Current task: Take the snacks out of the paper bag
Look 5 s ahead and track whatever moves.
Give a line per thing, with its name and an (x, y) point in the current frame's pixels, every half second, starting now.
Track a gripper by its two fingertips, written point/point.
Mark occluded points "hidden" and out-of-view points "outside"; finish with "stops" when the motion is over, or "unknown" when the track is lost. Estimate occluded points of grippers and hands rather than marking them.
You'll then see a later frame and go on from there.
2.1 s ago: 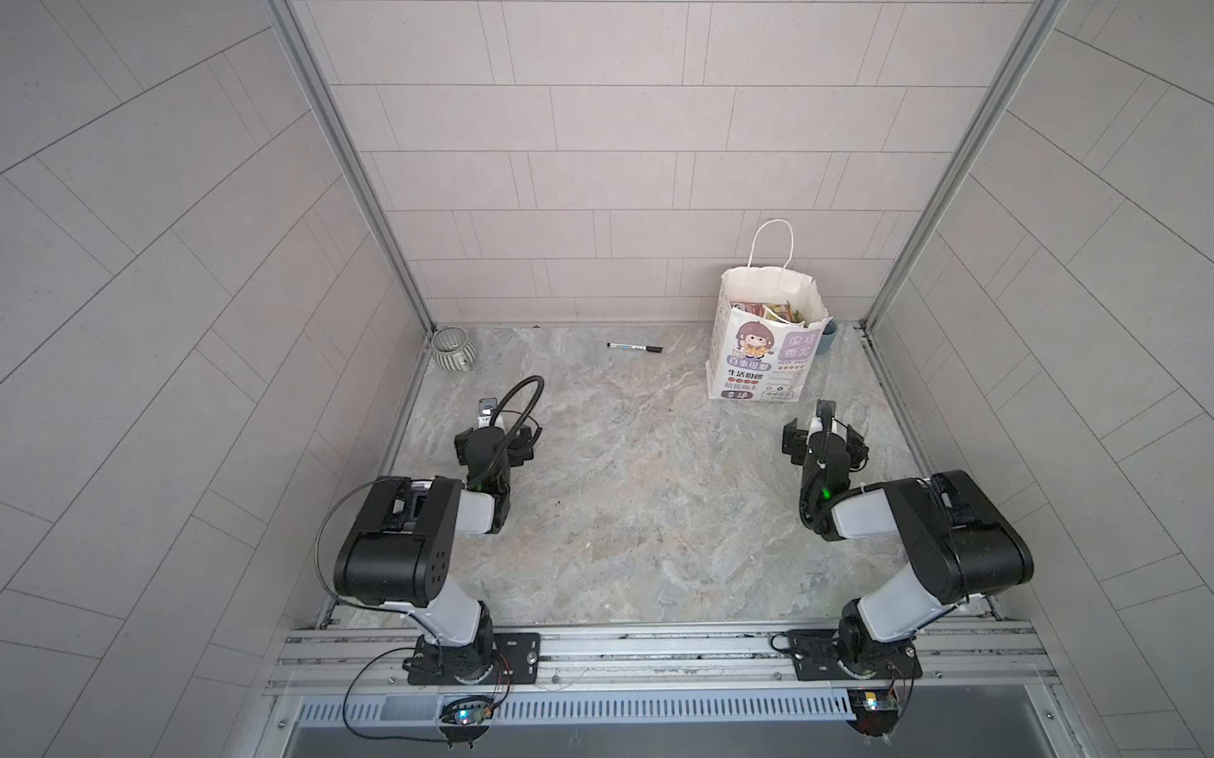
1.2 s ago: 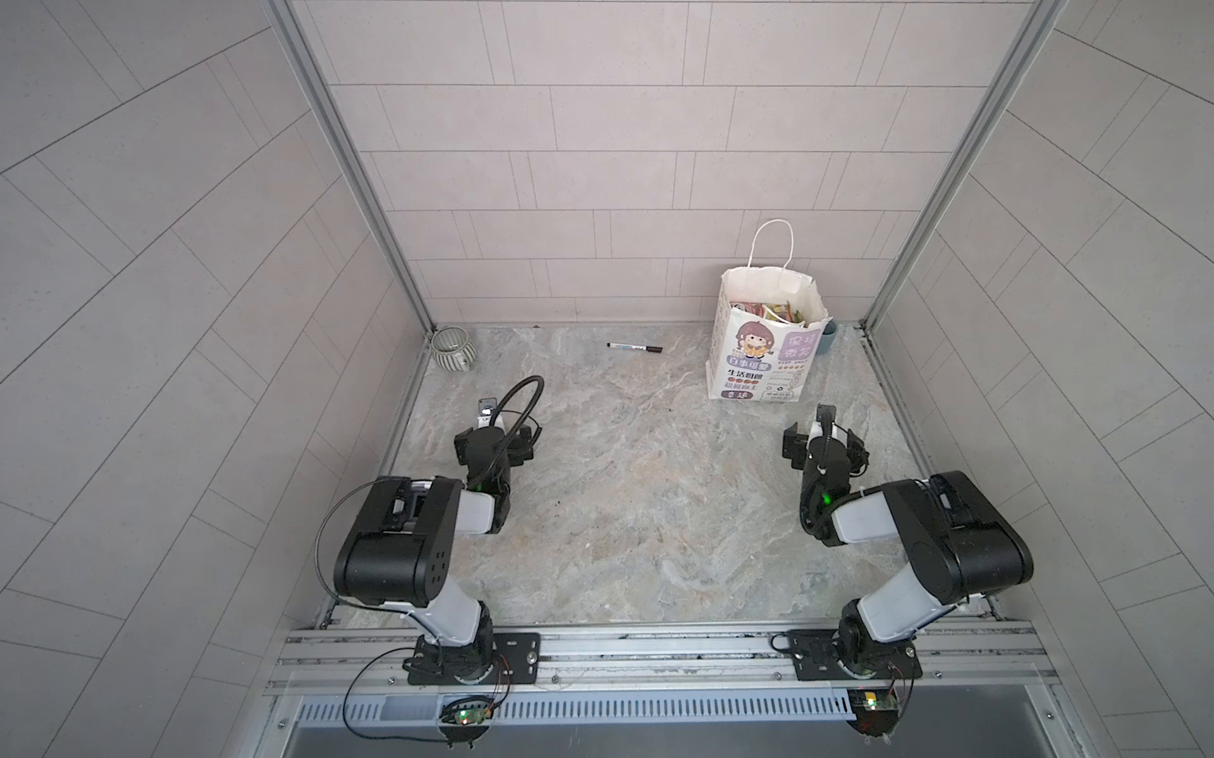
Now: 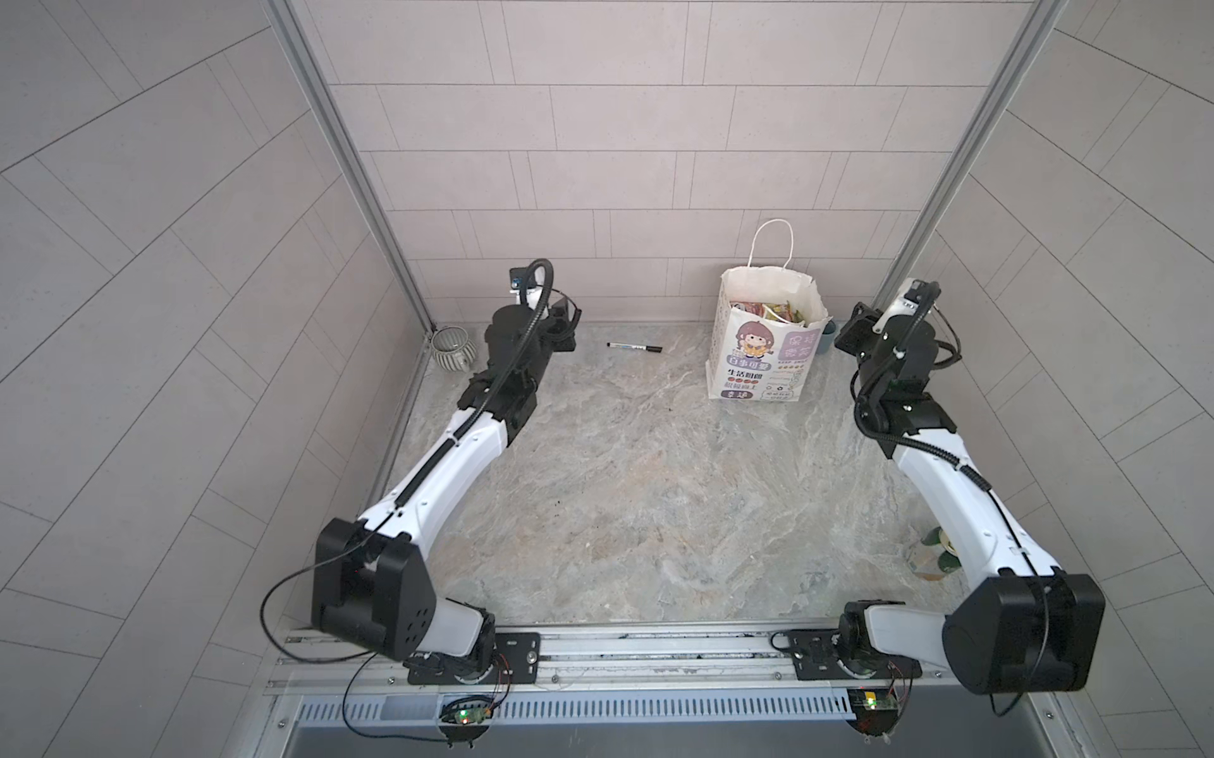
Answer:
white printed paper bag: (764, 335) (764, 335) (764, 335) (763, 335) (752, 342) (733, 354) (689, 380) (649, 402) stops
orange and pink Fox's candy packet: (763, 322) (763, 322) (763, 322) (763, 322) (752, 329) (732, 343) (685, 370) (643, 394) stops
left gripper: (539, 322)/(577, 322) (623, 334)/(643, 337) (639, 340)/(656, 344) (633, 346)/(650, 351) (608, 354)/(625, 359) (581, 368)/(598, 372) (560, 399)/(578, 403) (543, 426)/(562, 430) (555, 389)/(571, 393) (567, 368)/(582, 372) (572, 372)/(588, 376)
right gripper: (838, 335)/(861, 320) (836, 308)/(850, 295) (822, 300)/(834, 288) (804, 298)/(814, 294) (788, 308)/(795, 306) (769, 325)/(775, 323) (727, 351)/(733, 348) (692, 369)/(698, 362) (689, 336)/(698, 329) (681, 329)/(693, 323) (675, 348)/(684, 343)

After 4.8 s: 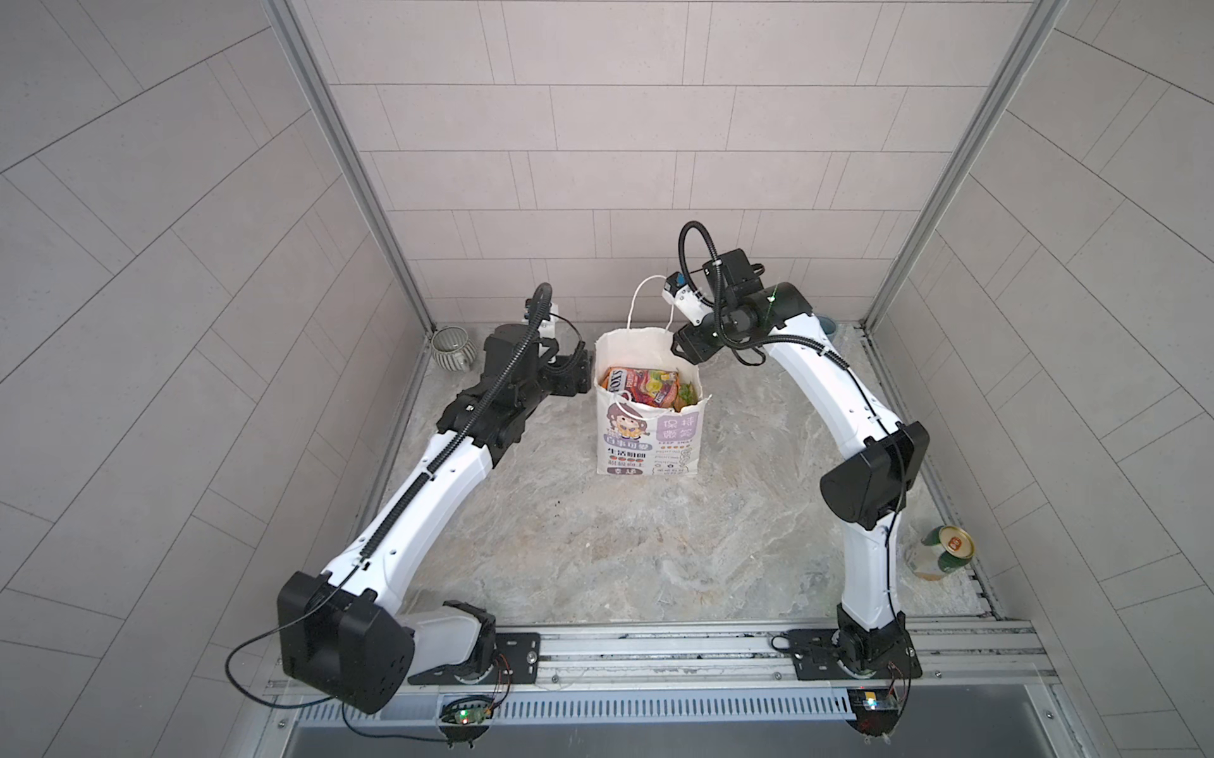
white printed paper bag: (649, 402) (649, 402) (661, 386) (675, 371) (665, 388) (655, 414) (649, 435) stops
orange and pink Fox's candy packet: (643, 394) (643, 394) (657, 377) (670, 366) (662, 393) (652, 415) (651, 429) stops
green snack packet: (662, 404) (662, 404) (675, 388) (687, 377) (678, 407) (665, 431) (662, 443) stops
left gripper: (575, 370)/(590, 373) (569, 375)/(584, 379) (569, 374)/(584, 377) (571, 378)/(586, 382) (582, 418)/(596, 423) (597, 437)/(607, 446) (618, 432)/(623, 450) (647, 422)/(648, 447) stops
right gripper: (673, 349)/(685, 343) (677, 347)/(683, 343) (691, 326)/(697, 322) (700, 320)/(706, 316) (704, 360)/(710, 354) (689, 402)/(694, 396) (683, 417)/(687, 411) (683, 417)/(687, 411) (683, 416)/(687, 411) (684, 414)/(688, 408) (691, 407)/(695, 401)

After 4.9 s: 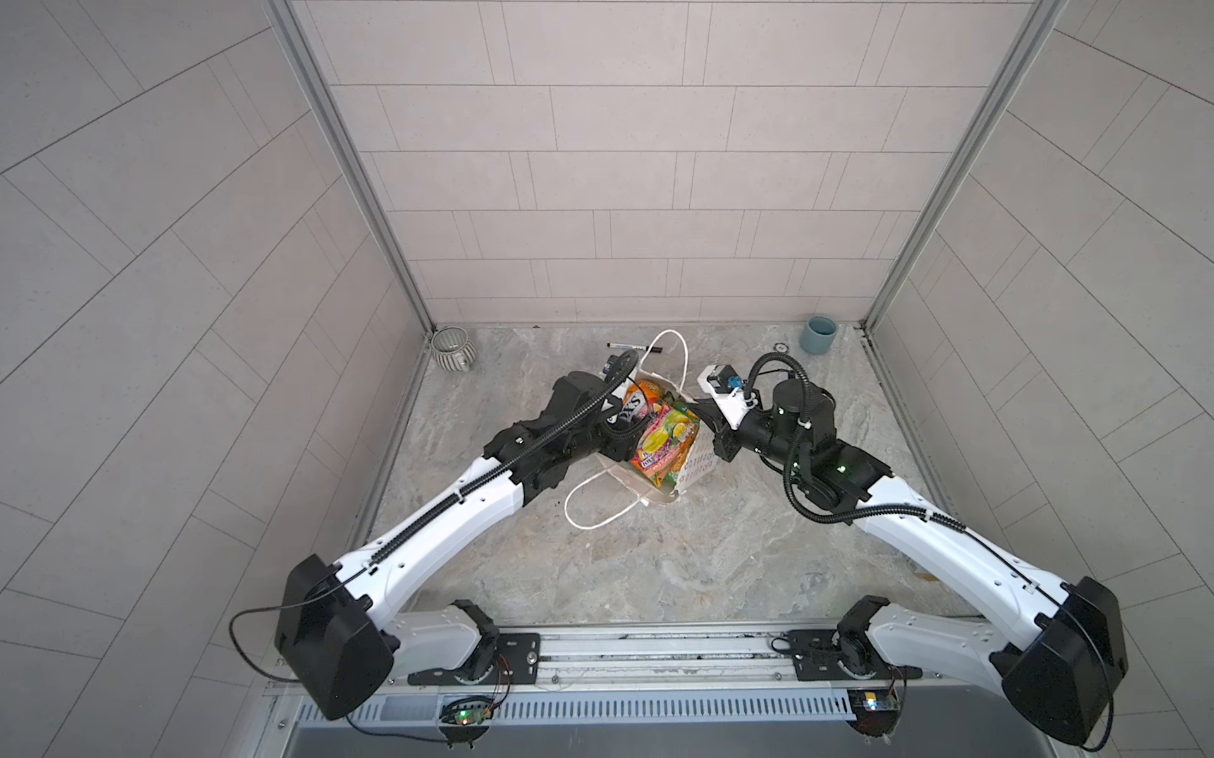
orange and pink Fox's candy packet: (656, 432) (656, 430) (656, 427) (653, 423) (645, 409) (595, 344) (549, 355) (507, 389) (481, 410) stops
left gripper: (647, 421)/(643, 445) (656, 424)/(653, 444) (662, 428)/(658, 440) (659, 425)/(655, 435) (643, 414)/(641, 423) (591, 360)/(590, 369) (547, 364)/(548, 373) (507, 387)/(510, 395) (485, 400)/(489, 408) stops

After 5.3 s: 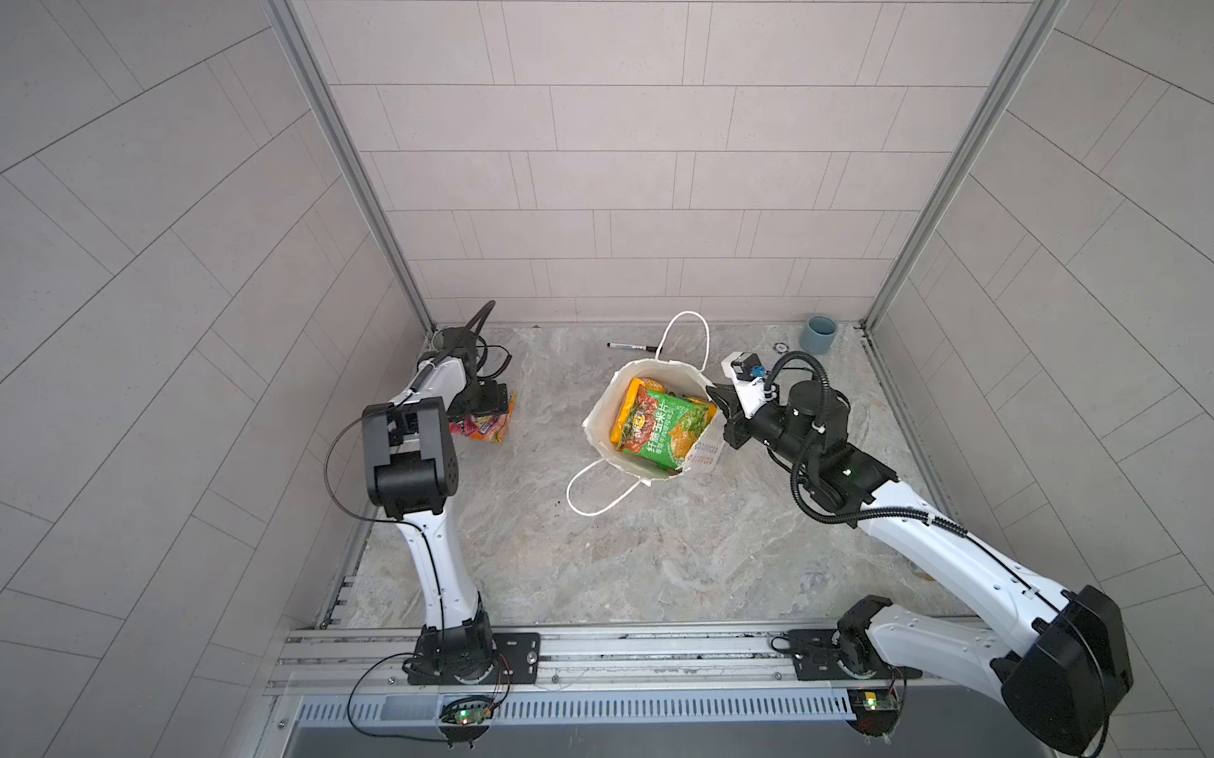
left gripper: (491, 404)/(499, 409) (482, 400)/(492, 401) (480, 401)/(492, 400) (482, 406)/(496, 402) (481, 406)/(500, 399) (493, 384)/(515, 376) (543, 372)/(558, 371) (607, 402)/(611, 419) (613, 394)/(615, 413) (639, 403)/(635, 429) (664, 411)/(656, 444)

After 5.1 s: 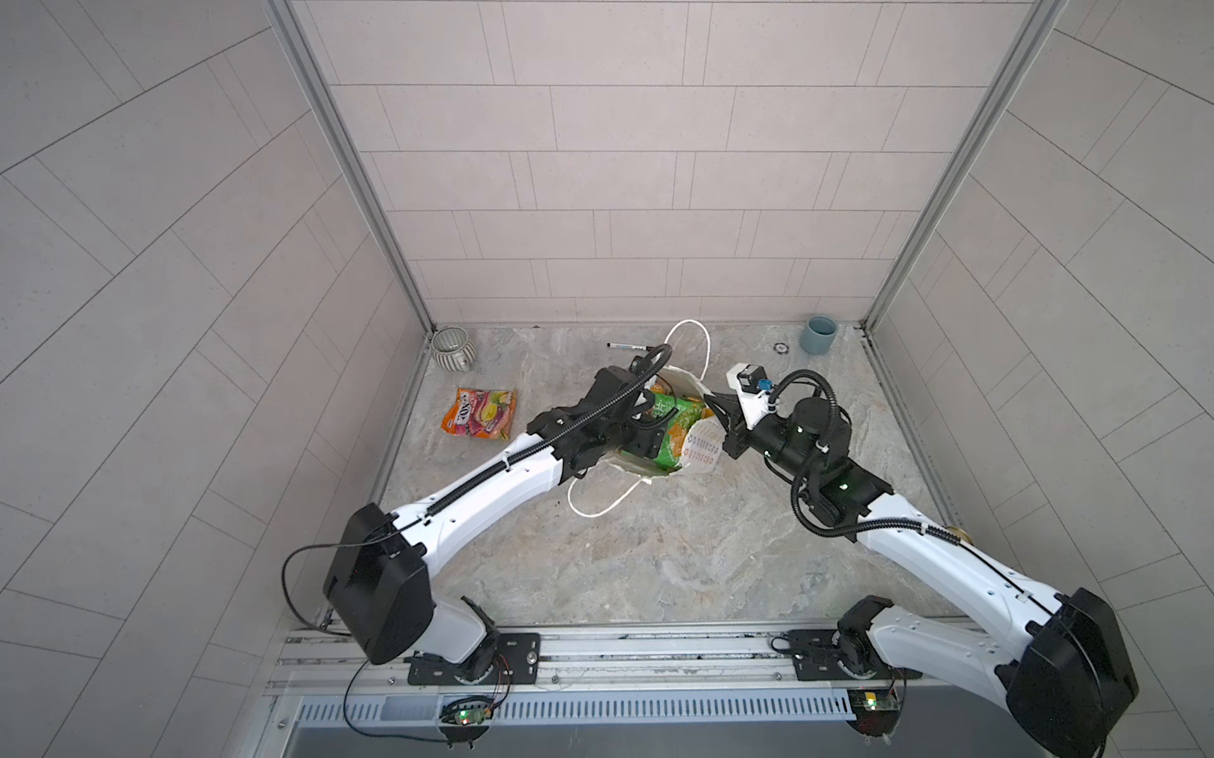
green snack packet: (670, 428) (670, 427) (670, 426) (670, 425) (668, 420) (659, 403) (620, 375) (543, 341) (545, 380) (546, 411) (542, 410)
left gripper: (670, 413)/(660, 447) (667, 411)/(657, 443) (664, 407)/(653, 438) (662, 408)/(654, 426) (658, 401)/(652, 411) (646, 388)/(641, 398) (606, 371)/(603, 381) (533, 347)/(533, 356) (535, 379)/(535, 389) (536, 405)/(536, 415) (533, 404)/(533, 414)

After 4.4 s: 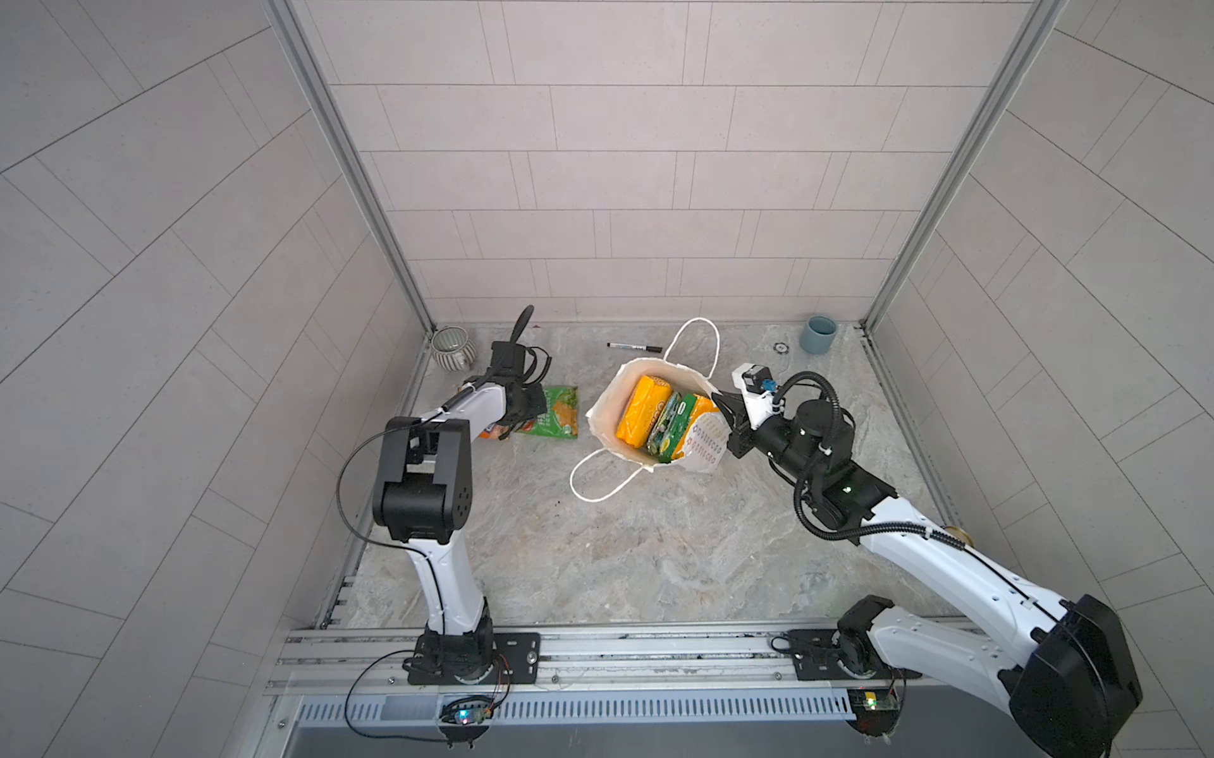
white printed paper bag: (656, 415) (659, 411) (660, 409) (660, 409) (663, 406) (681, 393) (692, 387) (692, 387) (692, 387) (695, 381) (700, 373)
left gripper: (537, 406)/(537, 415) (533, 404)/(533, 414) (530, 402)/(528, 415) (529, 397)/(519, 418) (554, 370)/(543, 392) (577, 343)/(568, 365) (590, 319)/(582, 343) (608, 323)/(599, 348) (620, 339)/(609, 364) (617, 343)/(606, 369) (611, 347)/(600, 375)
right gripper: (711, 398)/(715, 392) (712, 397)/(716, 391) (713, 396)/(717, 390) (713, 396)/(717, 390) (713, 385)/(717, 379) (713, 362)/(722, 356) (752, 323)/(764, 312) (749, 323)/(763, 310) (724, 340)/(736, 330) (723, 334)/(733, 327) (717, 330)/(724, 324)

